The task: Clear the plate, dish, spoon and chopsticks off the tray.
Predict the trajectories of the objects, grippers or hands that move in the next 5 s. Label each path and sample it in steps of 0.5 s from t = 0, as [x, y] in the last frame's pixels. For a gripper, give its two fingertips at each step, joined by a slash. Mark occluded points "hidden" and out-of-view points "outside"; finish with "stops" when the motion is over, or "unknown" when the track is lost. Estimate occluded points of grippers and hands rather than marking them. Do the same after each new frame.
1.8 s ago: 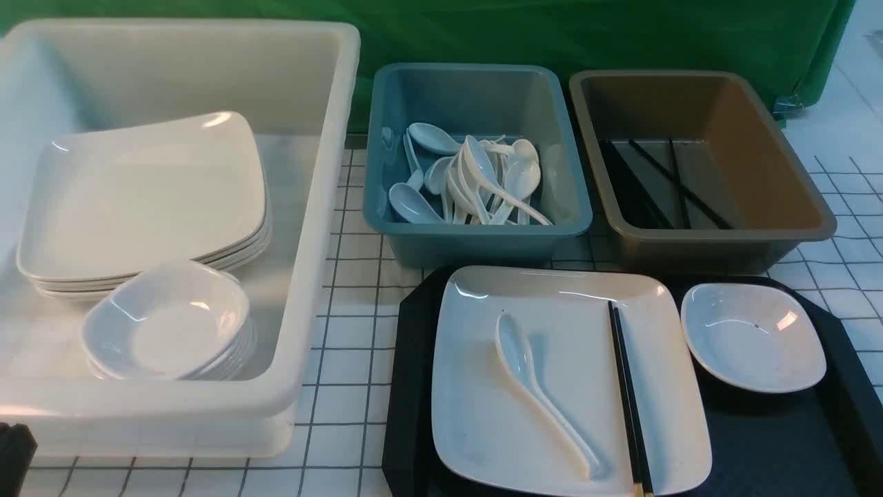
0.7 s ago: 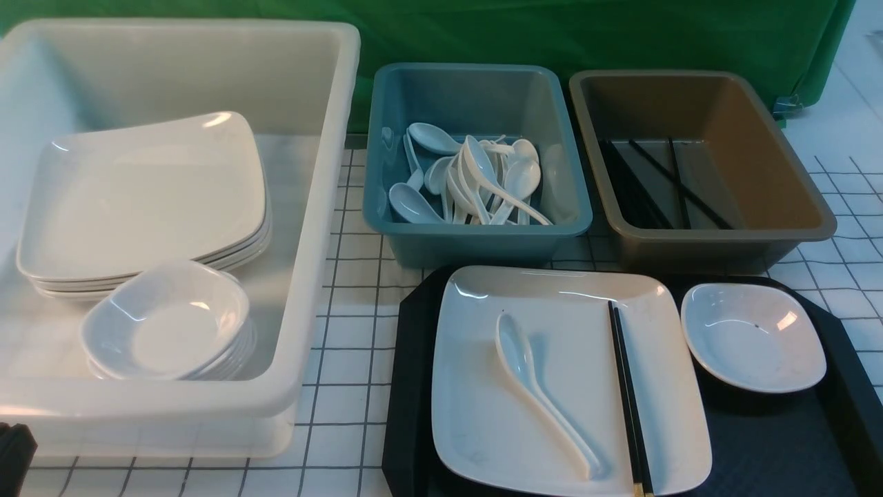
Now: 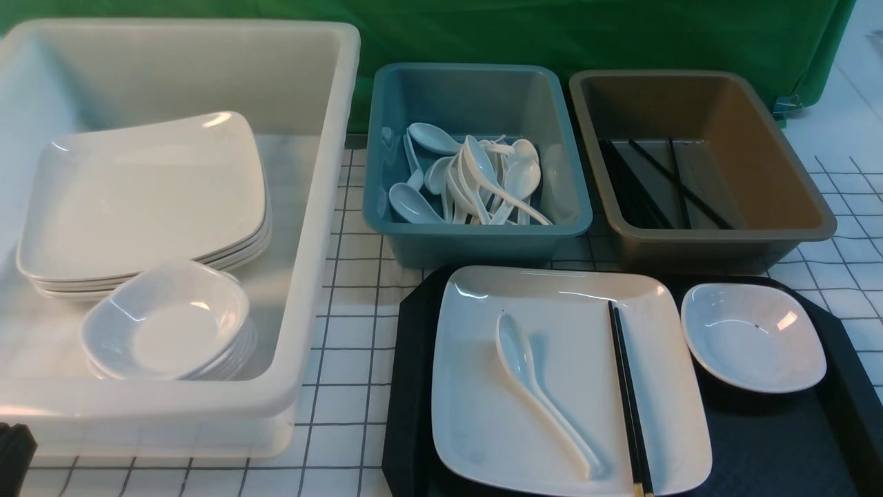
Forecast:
black chopsticks: [629, 398] [629, 398] [629, 398] [629, 398] [629, 398] [655, 351] [682, 304] [708, 257] [686, 161] [672, 137] [671, 188]
robot's right gripper: outside outside outside outside [644, 441]/[690, 431] [608, 460]/[655, 452] [639, 475]/[658, 470] [698, 299]/[718, 294] [684, 101]/[701, 101] [654, 179]/[678, 179] [710, 170]/[713, 169]

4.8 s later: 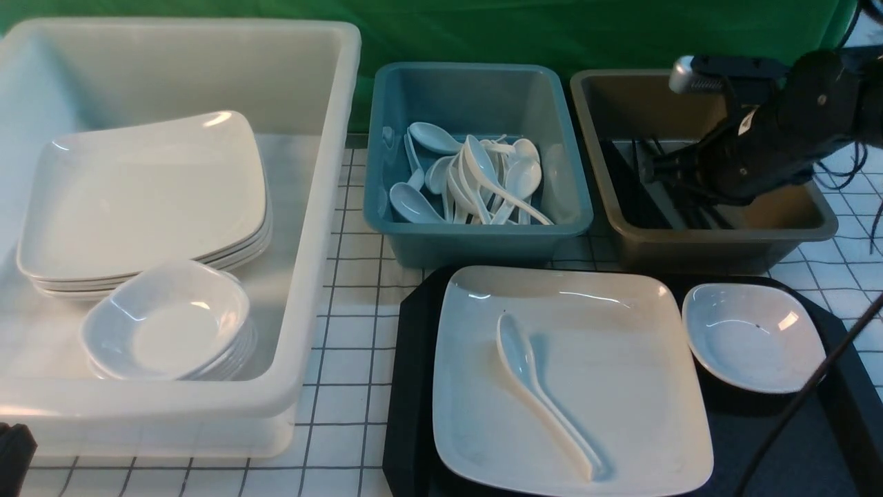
robot's left gripper: [16, 435]/[20, 435] [16, 435]/[20, 435] [16, 435]/[20, 435] [16, 435]/[20, 435] [16, 435]/[20, 435] [16, 435]/[20, 435] [33, 418]/[34, 417] [34, 410]/[33, 408] [61, 396]/[64, 393] [372, 353]/[376, 352] [544, 394]/[573, 390]
robot's right gripper: [677, 198]/[690, 197] [712, 216]/[716, 215] [802, 347]/[806, 345] outside outside outside outside outside outside outside outside

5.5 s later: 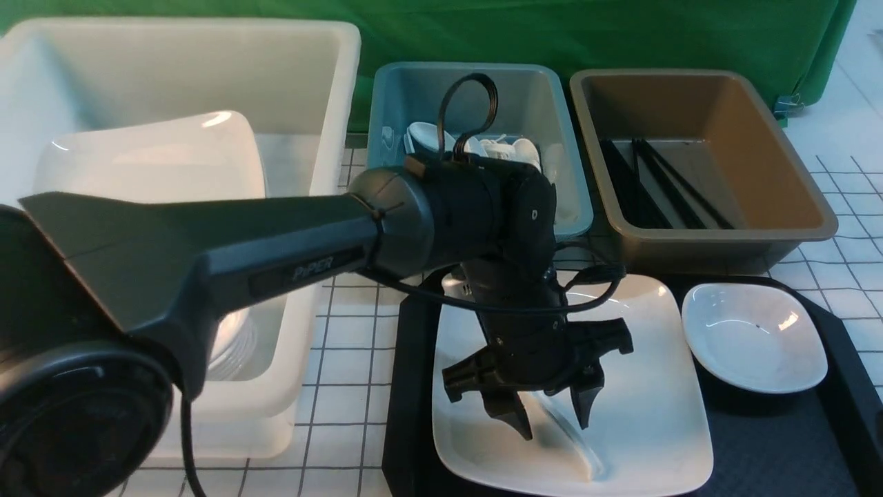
white soup spoon: [542, 391] [542, 391] [526, 390] [492, 378] [488, 286] [488, 76] [472, 128] [500, 187] stops
robot's left gripper: [537, 426]/[582, 413] [540, 419]/[574, 407] [518, 441]/[548, 432] [494, 446]/[505, 445] [510, 362]/[513, 362] [485, 100]/[488, 100] [440, 132]/[463, 129] [432, 44]/[444, 43] [475, 65]/[476, 65] [430, 462]/[466, 464] [430, 476]/[490, 477]
robot's right gripper: outside outside outside [882, 423]/outside [881, 423]/outside [880, 424]/outside [881, 433]/outside [882, 447]/outside outside stops

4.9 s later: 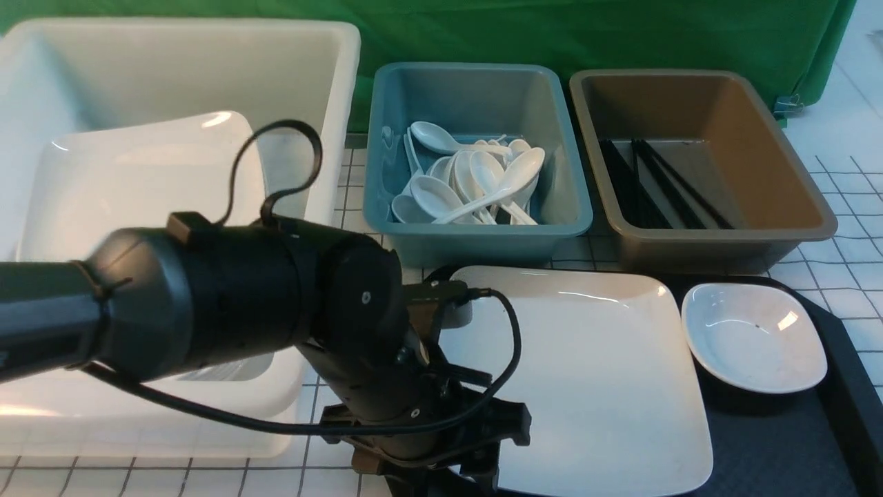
white square plate: [570, 381] [570, 381] [597, 381] [597, 381] [601, 384] [616, 400] [609, 405] [593, 406] [605, 422] [566, 377] [551, 324]
small white dish: [753, 337] [753, 337] [762, 329] [762, 329] [763, 326] [772, 315] [767, 314] [755, 319] stops
robot's left gripper: [431, 469]/[492, 470] [447, 479]/[505, 473] outside/[558, 496] [471, 471]/[528, 465] [483, 457]/[537, 444] [506, 460]/[518, 456] [473, 453]/[479, 452] [471, 407]/[474, 407] [486, 386]/[488, 386] [448, 294]/[452, 293] [454, 248]/[457, 247]

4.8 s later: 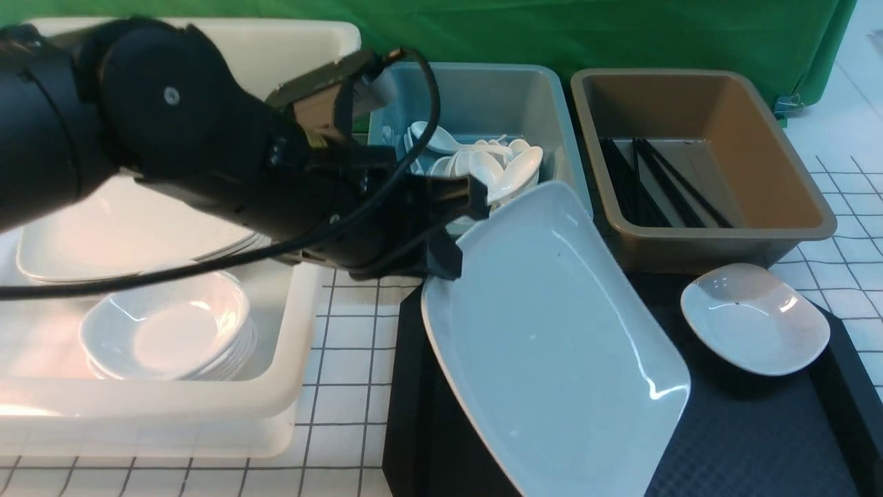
white square plate: [553, 349] [546, 286] [439, 163] [221, 71] [126, 96] [131, 131] [128, 171] [141, 191] stops
robot's left gripper: [444, 264]/[447, 263] [440, 224]/[444, 222] [310, 88]/[313, 85] [19, 4]/[21, 0] outside outside outside outside/[3, 162] [139, 117]/[139, 117] [420, 225]/[421, 225] [326, 236]/[327, 236]
robot's right gripper: outside outside outside outside outside outside outside outside outside outside [759, 449]/[806, 409]

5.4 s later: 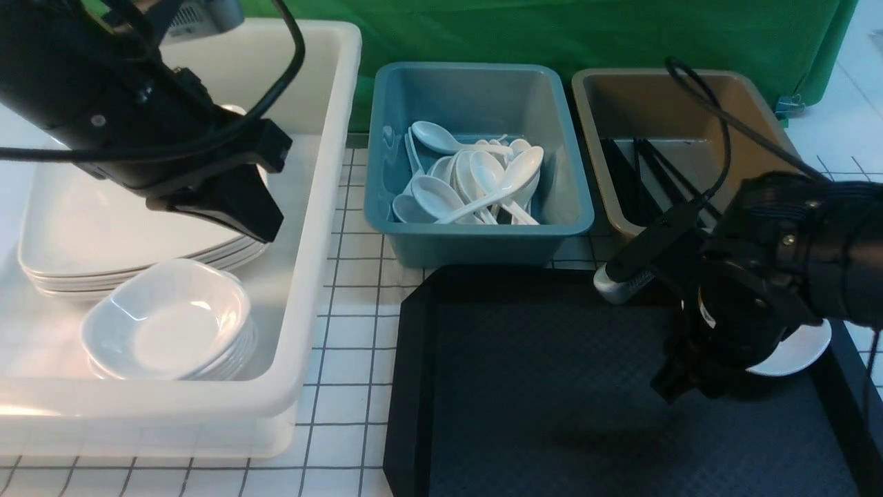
small white dish: [755, 319] [755, 319] [753, 331] [567, 302] [246, 274] [135, 303] [158, 318] stops
robot's left gripper: [269, 221]/[270, 221] [268, 222]/[270, 222] [196, 177]/[198, 177] [30, 131]/[31, 131] outside outside outside [31, 158]/[33, 157] [80, 177]/[82, 177] stops
robot's right gripper: [699, 372]/[739, 335] [713, 372]/[750, 345] [718, 367]/[729, 359] [647, 302]/[654, 293] [182, 322]/[187, 308] [127, 360]/[132, 348] [118, 370]/[144, 318] [321, 220]/[323, 214] outside outside [870, 478]/[871, 472]

